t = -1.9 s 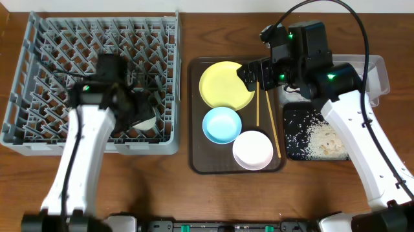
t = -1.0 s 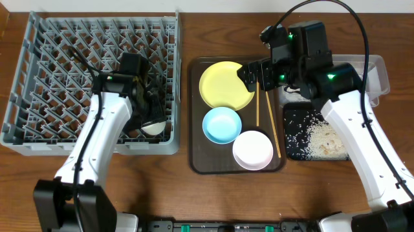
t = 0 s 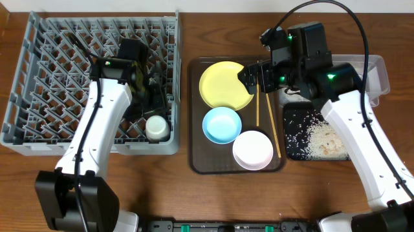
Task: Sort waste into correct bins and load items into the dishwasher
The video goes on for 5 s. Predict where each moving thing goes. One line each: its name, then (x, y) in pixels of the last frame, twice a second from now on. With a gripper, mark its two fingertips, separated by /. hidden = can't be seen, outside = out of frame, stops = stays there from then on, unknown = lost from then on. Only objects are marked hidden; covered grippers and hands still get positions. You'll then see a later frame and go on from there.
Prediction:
light blue bowl: (222, 125) (222, 125) (222, 125) (222, 125) (222, 125) (222, 125) (225, 124) (230, 116) (197, 74) (137, 44) (139, 50)
robot's left gripper: (144, 114)/(165, 108) (183, 105)/(205, 105) (195, 110)/(216, 110) (197, 116)/(218, 117) (200, 113)/(219, 114) (201, 119)/(217, 119) (211, 122)/(220, 120) (214, 123)/(215, 123) (169, 63)/(171, 64) (123, 46)/(124, 46) (121, 54)/(122, 54)
robot's right gripper: (239, 76)/(269, 68) (242, 70)/(273, 65) (290, 52)/(328, 53) (285, 60)/(320, 62) stops

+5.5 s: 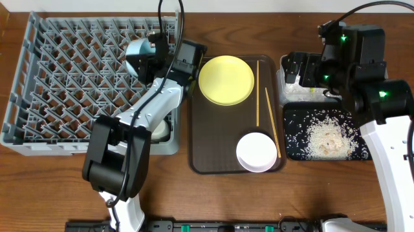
light blue bowl: (140, 57) (143, 39) (145, 34) (145, 33) (142, 32) (140, 32) (151, 38) (159, 44) (159, 48) (158, 54) (160, 59)
robot's left gripper: (128, 57)/(129, 57) (120, 35)/(121, 35) (132, 36)/(133, 36) (132, 30)/(133, 30) (129, 30)/(130, 30) (127, 29)/(128, 30) (136, 34)/(139, 35) (135, 41)/(143, 45) (144, 43)/(154, 47) (144, 47)/(154, 51) (164, 53)/(180, 56)

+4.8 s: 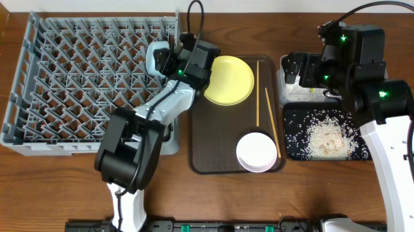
pale pink bowl: (256, 152) (256, 152) (256, 152) (256, 152) (253, 144) (251, 133) (185, 97) (137, 73) (138, 75) (137, 76) (138, 79)
robot's left gripper: (156, 52)/(170, 57) (177, 60)/(194, 62) (217, 124)/(231, 125) (230, 143)/(244, 143) (235, 147)/(241, 146) (236, 142)/(237, 142) (168, 93)/(169, 93) (120, 73)/(121, 73) (127, 75)/(128, 75) (125, 78)/(125, 78) (125, 84)/(125, 84)

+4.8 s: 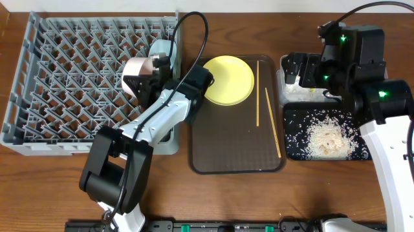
pale pink bowl: (137, 77) (139, 82) (145, 87) (151, 93) (155, 96) stops
yellow plate: (226, 81) (226, 81) (226, 81) (226, 81) (226, 81) (226, 81) (226, 81) (226, 81) (226, 81) (240, 89) (241, 91)
robot's left gripper: (125, 80)/(126, 79) (127, 85)/(127, 85) (132, 87)/(133, 87) (137, 91)/(151, 90) (153, 84)/(173, 86) (181, 74)/(207, 75) (202, 101)/(219, 95) (209, 107)/(225, 100) (212, 106)/(223, 99) (220, 105)/(220, 105) (214, 94)/(215, 93)

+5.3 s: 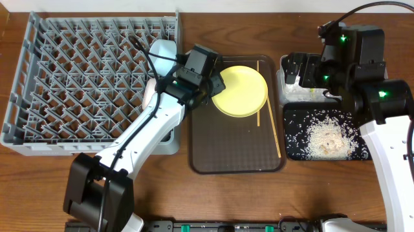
yellow plate: (240, 91) (240, 91) (241, 91) (244, 88) (247, 82) (241, 68) (187, 46) (127, 35) (116, 42) (121, 53) (113, 54)
robot's left gripper: (212, 84)/(217, 82) (206, 103)/(221, 96) (214, 106)/(228, 100) (221, 104)/(222, 104) (219, 99)/(220, 98) (217, 76)/(218, 76) (153, 48)/(154, 48) (95, 41)/(96, 41) (88, 37)/(89, 37) (93, 42)/(94, 42) (90, 40)/(91, 40)

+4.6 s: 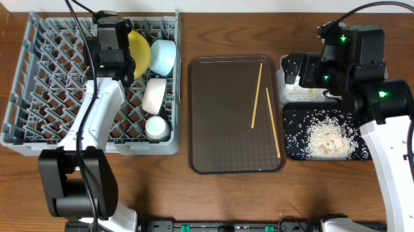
yellow plate: (122, 55) (111, 54) (111, 54) (110, 55) (108, 54) (104, 53) (103, 52) (107, 53) (125, 56) stops
robot's left gripper: (94, 43)/(95, 43) (92, 44)/(97, 44) (123, 41)/(127, 41) (133, 50)/(135, 50) (135, 56)/(137, 56) (133, 55)/(134, 55) (130, 58)/(131, 57) (133, 62)/(134, 62) (135, 66)/(136, 66) (127, 47)/(134, 47) (189, 62)/(199, 64)

